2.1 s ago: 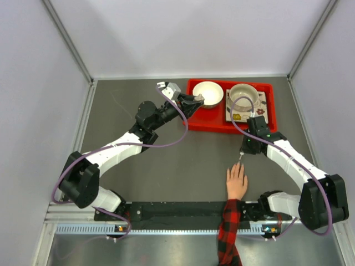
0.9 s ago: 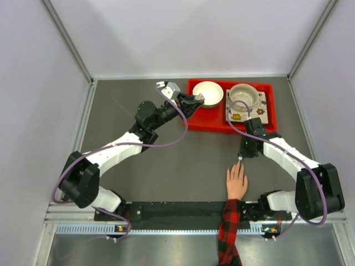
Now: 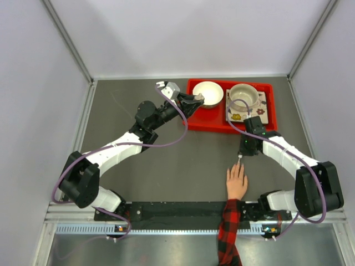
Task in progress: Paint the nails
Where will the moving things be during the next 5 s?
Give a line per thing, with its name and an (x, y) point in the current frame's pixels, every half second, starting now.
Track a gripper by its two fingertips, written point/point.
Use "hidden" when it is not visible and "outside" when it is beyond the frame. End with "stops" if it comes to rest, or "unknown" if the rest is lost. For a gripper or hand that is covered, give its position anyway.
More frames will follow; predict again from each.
nail polish bottle: (199, 98) (199, 98) (199, 98) (199, 98) (202, 103) (209, 116) (211, 121) stops
white brush cap: (240, 156) (241, 156) (241, 156) (243, 148) hidden (219, 99) (218, 106) (217, 112) stops
robot's left gripper: (200, 97)/(202, 100) (200, 97)/(202, 100) (200, 97)/(202, 100) (200, 97)/(202, 100) (205, 102)/(206, 106) (212, 117)/(212, 120) (215, 121)/(216, 126) stops
robot's right gripper: (241, 153)/(242, 153) (242, 153)/(242, 153) (242, 153)/(243, 153) (244, 145)/(245, 145) (247, 113)/(247, 113) (221, 93)/(221, 92) (217, 100)/(217, 100) (216, 107)/(216, 107) stops

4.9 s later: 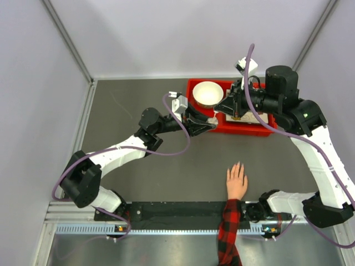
nail polish bottle: (212, 121) (212, 121) (212, 121) (212, 121) (212, 121) (212, 120) (210, 120) (206, 119) (203, 131) (203, 137) (203, 126)
white brush cap: (216, 111) (216, 113) (216, 114) (215, 115) (215, 116) (214, 116) (213, 116) (209, 114) (207, 126) (206, 132) (205, 122)
robot's left gripper: (215, 121)/(216, 125) (215, 121)/(216, 125) (215, 120)/(216, 125) (215, 121)/(216, 125) (215, 121)/(215, 125) (214, 119)/(215, 123) (212, 118)/(214, 122) (208, 111)/(211, 115) (206, 132)/(206, 137) (206, 138)/(205, 142) (206, 131)/(206, 136)
robot's right gripper: (215, 106)/(216, 106) (216, 107)/(216, 107) (216, 109)/(216, 109) (215, 109)/(215, 109) (214, 112)/(214, 112) (214, 113)/(214, 113) (213, 114)/(214, 114) (207, 113)/(224, 109) (209, 126)/(212, 117) (205, 132)/(206, 124) (203, 125)/(204, 125)

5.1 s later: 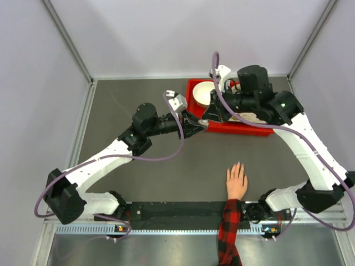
nail polish bottle: (203, 123) hidden (194, 130) (194, 140) (193, 144) (192, 137) (190, 131) (190, 138) (191, 144) (190, 140) (189, 136)
white brush cap: (205, 120) hidden (196, 124) (196, 134) (195, 139) hidden hidden (193, 134) (193, 140) (192, 136) (192, 132)
robot's left gripper: (206, 122)/(207, 127) (199, 113)/(203, 116) (195, 124)/(196, 128) (196, 144)/(196, 147) (197, 145)/(196, 148) (195, 135)/(196, 139) (191, 125)/(194, 128) (193, 141)/(193, 145) (194, 146)/(193, 150) (194, 146)/(193, 151) (194, 142)/(194, 146)
robot's right gripper: (202, 117)/(203, 116) (193, 111)/(203, 111) (202, 130)/(211, 116) (196, 140)/(197, 131) (194, 140)/(195, 135) (190, 131)/(190, 130) (185, 123)/(201, 120) (201, 139)/(205, 123) (192, 140)/(192, 133) (192, 144)/(192, 139) (192, 137)/(192, 137)

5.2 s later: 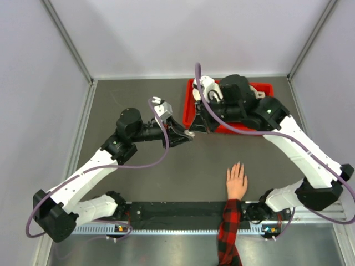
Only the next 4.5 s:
white brush cap: (191, 131) hidden (189, 124) (189, 124) (190, 127) (190, 128) (190, 128) hidden (188, 125) (189, 131)
robot's left gripper: (191, 133)/(192, 137) (187, 124)/(189, 128) (189, 128)/(191, 132) (189, 130)/(190, 134) (190, 131)/(191, 136) (190, 132)/(192, 136) (186, 127)/(188, 131) (183, 121)/(186, 125) (188, 129)/(189, 133) (190, 134)/(191, 139)
robot's right gripper: (190, 128)/(191, 128) (179, 120)/(197, 118) (190, 135)/(192, 126) (191, 137)/(192, 126) (191, 130)/(192, 123) (189, 130)/(189, 127) (185, 125)/(186, 123) (177, 118)/(189, 117) (192, 128)/(198, 114) (185, 132)/(185, 121)

